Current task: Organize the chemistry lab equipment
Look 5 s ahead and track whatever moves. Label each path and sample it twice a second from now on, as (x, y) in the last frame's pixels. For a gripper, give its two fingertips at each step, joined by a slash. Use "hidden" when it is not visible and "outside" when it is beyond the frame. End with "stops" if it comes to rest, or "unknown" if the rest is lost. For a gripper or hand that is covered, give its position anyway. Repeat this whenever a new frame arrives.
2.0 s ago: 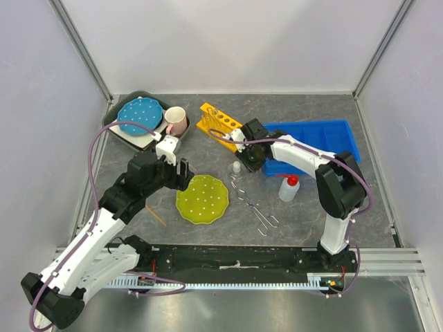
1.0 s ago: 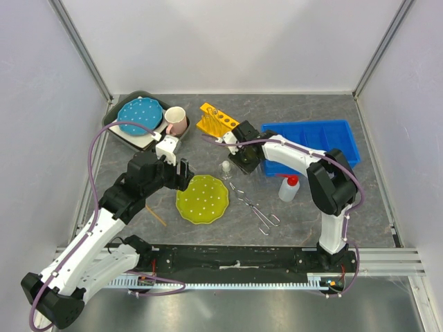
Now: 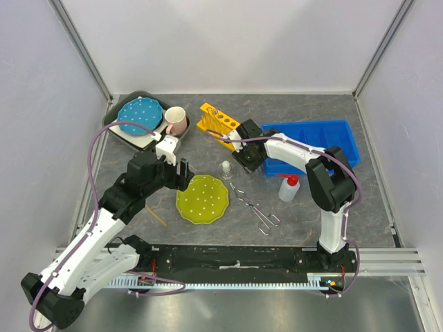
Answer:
clear glass test tube: (251, 173) (251, 173) (251, 173) (251, 173) (251, 169) (252, 164) (246, 166) (241, 167) (240, 170) (234, 167) (218, 146)
robot's left gripper: (176, 166)/(193, 173) (176, 166)/(193, 173) (176, 166)/(193, 173) (176, 166)/(193, 173) (177, 166)/(194, 174) (201, 161)/(214, 164) (222, 162)/(229, 155) (233, 162)/(237, 158) (237, 165)/(238, 164) (234, 168)/(236, 167) (212, 141)/(215, 141)
robot's right gripper: (248, 172)/(252, 168) (248, 174)/(252, 170) (247, 176)/(251, 172) (246, 174)/(249, 172) (247, 167)/(248, 166) (249, 159)/(250, 158) (243, 164)/(244, 163) (240, 169)/(241, 167) (238, 171)/(239, 169) (236, 178)/(238, 173) (241, 173)/(247, 155)

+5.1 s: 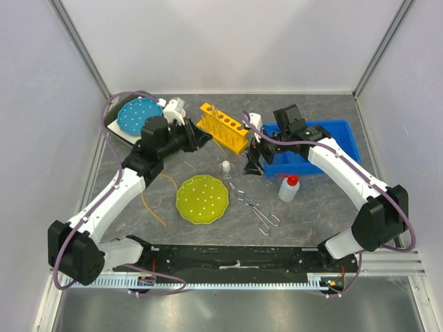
clear glass test tube: (217, 144) (201, 123) (203, 114) (203, 113) (203, 113) (203, 115) stops
robot's left gripper: (209, 136)/(211, 136) (194, 109)/(196, 109) (195, 97)/(198, 98) (196, 97)/(199, 97) (197, 97)/(200, 97) (198, 101)/(201, 102) (195, 108)/(204, 109) (178, 101)/(195, 102) (154, 132)/(177, 133) (160, 159)/(182, 163) (160, 161)/(181, 164)
robot's right gripper: (243, 172)/(249, 154) (252, 158)/(261, 142) (254, 163)/(262, 147) (254, 163)/(262, 148) (255, 163)/(263, 148) (255, 164)/(262, 149) (256, 163)/(264, 149) (259, 156)/(268, 141) (251, 153)/(261, 137) (247, 162)/(257, 149) (252, 164)/(255, 160)

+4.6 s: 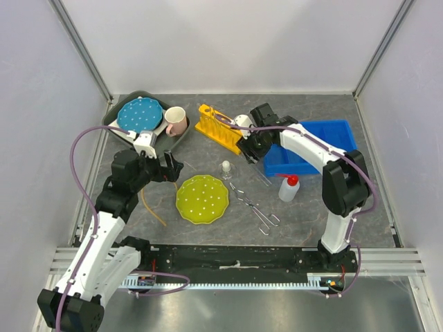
clear glass test tube: (257, 172) (257, 172) (257, 172) (255, 173) (254, 175) (251, 173) (246, 169) (244, 168) (241, 168) (241, 168) (239, 164)
robot's left gripper: (160, 161)/(182, 164) (160, 161)/(181, 164) (160, 161)/(181, 164) (159, 161)/(181, 164) (159, 161)/(181, 164) (160, 161)/(181, 164) (180, 163)/(195, 165) (203, 164)/(208, 157) (225, 158)/(231, 150) (231, 155)/(237, 152) (231, 156)/(234, 155)
robot's right gripper: (249, 162)/(256, 152) (253, 166)/(256, 163) (251, 170)/(253, 167) (250, 173)/(253, 169) (250, 176)/(253, 171) (250, 174)/(252, 172) (245, 164)/(246, 161) (242, 164)/(244, 162) (240, 170)/(240, 168) stops

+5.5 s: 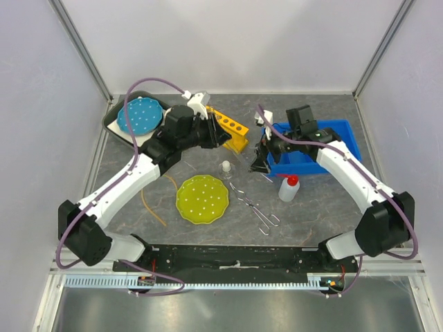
clear glass test tube: (235, 152) (228, 131) (225, 124) (225, 127) stops
clear glass test tube: (258, 171) (258, 171) (258, 171) (258, 171) (258, 171) (258, 171) (258, 171) (258, 171) (258, 171) (257, 167) (252, 163)
robot's left gripper: (227, 135)/(230, 136) (223, 109)/(227, 109) (223, 107)/(227, 108) (224, 111)/(228, 112) (223, 115)/(230, 118) (215, 112)/(230, 117) (163, 123)/(185, 124) (161, 157)/(182, 159) (159, 162)/(181, 164) (162, 162)/(183, 165) (195, 162)/(205, 158)
robot's right gripper: (248, 169)/(254, 152) (261, 162)/(270, 145) (261, 161)/(271, 145) (262, 160)/(271, 144) (262, 161)/(272, 145) (261, 163)/(271, 148) (246, 175)/(255, 156) (251, 176)/(258, 165) (256, 173)/(260, 169) (257, 171)/(258, 169) (251, 158)/(253, 156)

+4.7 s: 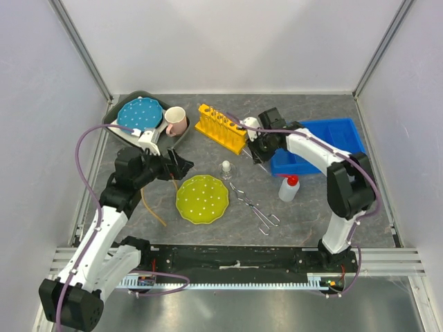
clear glass test tube: (255, 160) (249, 166) (247, 171) (247, 173) (239, 169) (228, 137) (232, 129) stops
robot's left gripper: (174, 161)/(192, 163) (214, 165)/(221, 158) (231, 160)/(239, 155) (235, 160)/(239, 158) (234, 160)/(236, 160) (222, 119)/(225, 119) (228, 107)/(231, 108) (235, 112)/(238, 113) (238, 116)/(241, 117) (238, 115)/(241, 116) (236, 112)/(239, 113)
robot's right gripper: (255, 162)/(256, 160) (248, 166)/(249, 164) (243, 169)/(244, 167) (243, 171)/(243, 169) (243, 175)/(246, 168) (263, 161)/(271, 145) (269, 158)/(280, 143) stops

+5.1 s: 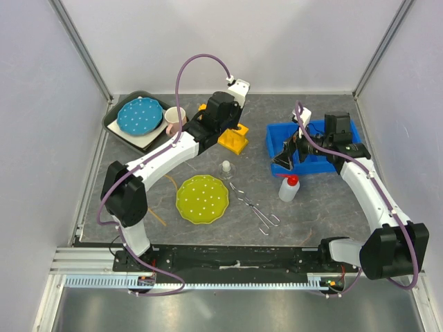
robot's left gripper: (236, 112)/(239, 113) (237, 114)/(240, 116) (236, 120)/(239, 121) (232, 126)/(238, 129) (226, 123)/(240, 129) (196, 114)/(218, 122) (173, 162)/(195, 169) (171, 163)/(193, 170) (168, 162)/(190, 169) stops
robot's right gripper: (271, 160)/(282, 144) (271, 159)/(282, 144) (272, 160)/(282, 145) (272, 160)/(282, 145) (273, 162)/(283, 147) (278, 158)/(289, 140) (282, 171)/(293, 151) (289, 184)/(299, 165) (288, 182)/(299, 166) (289, 184)/(297, 173) (293, 182)/(293, 180)

